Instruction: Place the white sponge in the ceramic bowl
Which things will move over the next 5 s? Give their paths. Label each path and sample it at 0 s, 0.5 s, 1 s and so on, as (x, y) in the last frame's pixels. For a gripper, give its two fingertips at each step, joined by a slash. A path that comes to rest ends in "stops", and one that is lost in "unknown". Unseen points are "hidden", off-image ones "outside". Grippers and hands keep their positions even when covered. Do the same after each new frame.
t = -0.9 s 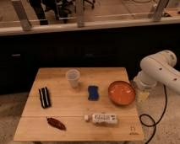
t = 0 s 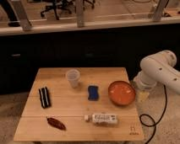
robot's right gripper: (139, 104)/(134, 84) (139, 104)/(134, 84) (139, 104)/(134, 84) (139, 104)/(134, 84) (132, 101)/(126, 81) (125, 99)/(119, 80) (118, 98)/(111, 79) (111, 97)/(104, 79) (109, 97)/(100, 80) (107, 97)/(97, 80) (105, 97)/(94, 81)

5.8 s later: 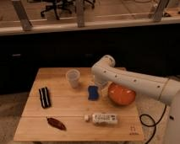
robot's right gripper: (103, 98)/(92, 84) (103, 99)/(91, 85) (101, 100)/(90, 87) (101, 101)/(88, 89) (100, 101)/(87, 90) (99, 101)/(89, 92) (98, 100)/(90, 93) (96, 95)/(95, 94) (98, 94)/(97, 93) stops

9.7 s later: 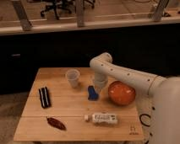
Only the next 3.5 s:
robot's right gripper: (104, 99)/(92, 92) (105, 101)/(89, 92) (103, 100)/(87, 93) (103, 100)/(86, 94) (101, 100)/(84, 95) (100, 99)/(83, 95) (99, 100)/(82, 96) (98, 100)/(83, 97)

